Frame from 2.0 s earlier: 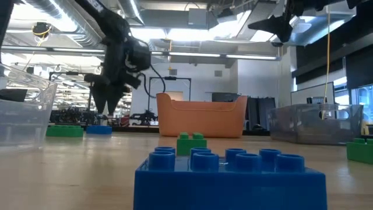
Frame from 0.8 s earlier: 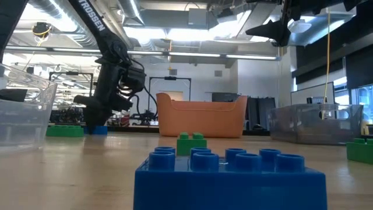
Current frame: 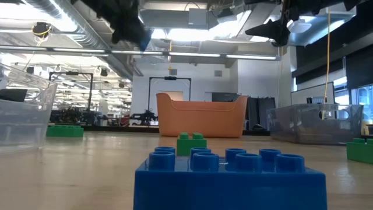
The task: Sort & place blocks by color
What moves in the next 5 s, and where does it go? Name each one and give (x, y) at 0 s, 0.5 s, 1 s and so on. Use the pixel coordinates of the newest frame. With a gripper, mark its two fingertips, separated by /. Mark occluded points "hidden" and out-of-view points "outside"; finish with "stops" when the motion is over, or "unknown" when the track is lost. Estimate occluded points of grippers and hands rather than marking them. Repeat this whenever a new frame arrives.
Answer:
blue block: (145, 40) (160, 18) (160, 12) (74, 7) hidden hidden hidden hidden hidden hidden hidden
robot's left gripper: (148, 43)/(150, 39) (164, 23)/(166, 16) (165, 15)/(166, 6) (79, 2)/outside outside outside outside outside (129, 27)/(129, 2) (164, 4)/outside (162, 7)/outside
robot's right gripper: (244, 4)/(245, 33) outside/(243, 26) outside/(243, 26) outside/(244, 25) outside/(245, 26) outside/(245, 26) outside/(245, 26) outside/(244, 25) outside/(243, 22) stops

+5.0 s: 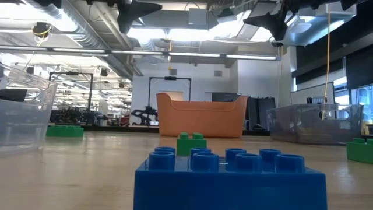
blue block: hidden hidden hidden hidden hidden (220, 20) (201, 11) (189, 4) (187, 2) (188, 4) (153, 8)
robot's left gripper: (162, 7)/outside (162, 8)/outside (162, 9)/outside (162, 10)/outside (162, 10)/outside (165, 16)/outside (195, 12)/outside outside outside outside (152, 8)/outside
robot's right gripper: outside/(243, 21) (281, 8)/(281, 45) outside outside outside (214, 15)/(216, 29) outside/(184, 9) outside/(183, 6) outside/(181, 0) outside/(182, 3) (230, 10)/(231, 39)

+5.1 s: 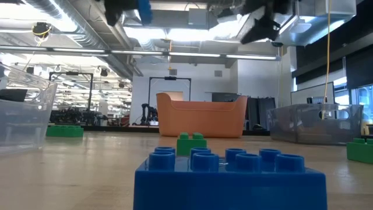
blue block: (145, 9) (138, 5) (138, 5) (135, 5) (133, 5) (129, 4) (123, 4) (110, 7) (75, 28) (83, 32) hidden
robot's left gripper: (146, 4)/outside outside outside outside outside outside outside (113, 3)/outside (48, 40)/(39, 23) (116, 37)/(114, 24) outside
robot's right gripper: (241, 15)/(242, 42) (254, 1)/(253, 35) outside/(253, 34) outside/(253, 34) (255, 0)/(253, 35) outside/(254, 34) outside/(254, 34) outside/(254, 34) outside/(256, 36) (260, 2)/(256, 37) (259, 2)/(257, 38)

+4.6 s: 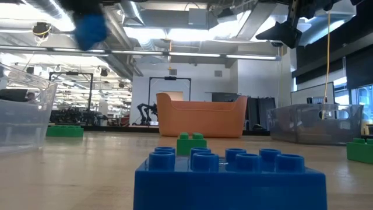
blue block: (90, 31) hidden (2, 138) stops
green block: (65, 131) (65, 131) (65, 131) (65, 131) (65, 131) (65, 131) (65, 131) (65, 131) (65, 131) (68, 129) (106, 96)
robot's left gripper: (106, 32)/(103, 18) outside outside outside (142, 5)/outside (147, 15)/outside (84, 87)/(68, 84) (74, 121)/(54, 121) (61, 132)/(39, 134) (64, 134)/(49, 135) (97, 108)/(93, 108)
robot's right gripper: (260, 2)/(256, 37) (259, 2)/(257, 38) (258, 5)/(256, 39) (258, 5)/(256, 39) outside/(253, 33) stops

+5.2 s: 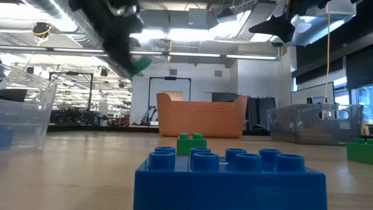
green block: (139, 66) (174, 5) (176, 3) (178, 3) (186, 33) (198, 87) hidden hidden hidden hidden hidden
robot's left gripper: (134, 75)/(134, 73) (178, 10)/(180, 1) (183, 6)/outside (183, 5)/outside (187, 35)/(190, 29) (191, 103)/(196, 102) (186, 111)/(194, 111) (190, 54)/(198, 46) (173, 0)/outside outside outside
robot's right gripper: outside/(249, 31) outside/(242, 17) outside/(242, 17) outside/(242, 17) outside/(242, 18) outside/(243, 19) outside/(242, 19) outside/(242, 19) outside/(242, 19) outside/(243, 26) (367, 34)/outside

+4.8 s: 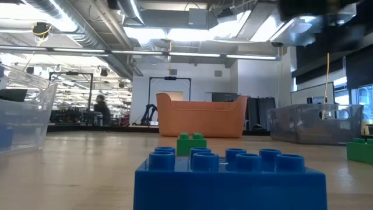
green block: (364, 151) (363, 143) (363, 136) (329, 93) (272, 28) hidden hidden (217, 71) hidden hidden hidden
robot's right gripper: outside/(317, 51) (369, 119)/outside outside outside (267, 11)/(262, 32) outside outside/(213, 3) (211, 86)/(218, 88) (209, 108)/(221, 110) (199, 81)/(216, 91) outside/(220, 22)

